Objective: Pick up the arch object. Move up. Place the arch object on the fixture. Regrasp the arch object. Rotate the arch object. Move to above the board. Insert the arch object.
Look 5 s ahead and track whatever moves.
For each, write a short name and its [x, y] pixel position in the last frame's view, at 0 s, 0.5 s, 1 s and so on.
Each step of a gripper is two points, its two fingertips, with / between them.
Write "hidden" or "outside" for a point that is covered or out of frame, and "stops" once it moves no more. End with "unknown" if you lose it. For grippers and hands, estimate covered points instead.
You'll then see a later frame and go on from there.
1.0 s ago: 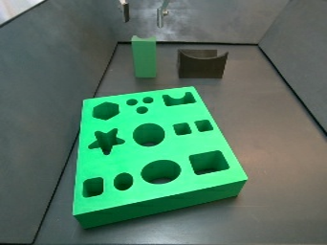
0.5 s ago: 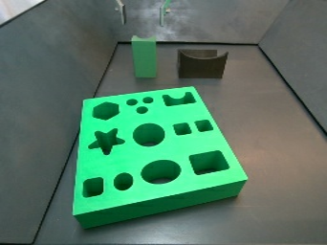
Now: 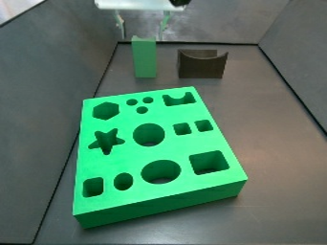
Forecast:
green arch block: [145, 57] [145, 57] [143, 47] [142, 26] [142, 4] hidden hidden hidden hidden hidden [174, 0]
gripper: [160, 39]/[128, 39] [160, 54]/[129, 54] [151, 44]/[137, 45] [151, 22]/[136, 22] outside outside outside outside outside outside outside

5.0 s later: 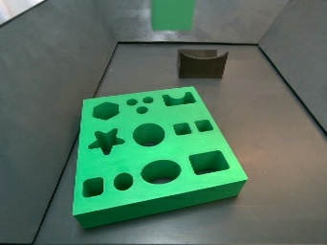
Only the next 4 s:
green arch block: [174, 0] [179, 24] [184, 45] [186, 63] [182, 72] [182, 74] [181, 75] [177, 80] [175, 86]
gripper: outside [194, 20]/[171, 22] [194, 42]/[174, 45] [197, 60]/[178, 62] [191, 69]/[173, 71] [190, 69]/[171, 73] [194, 69]/[176, 73] [183, 74]/[164, 77] [186, 88]/[168, 90]

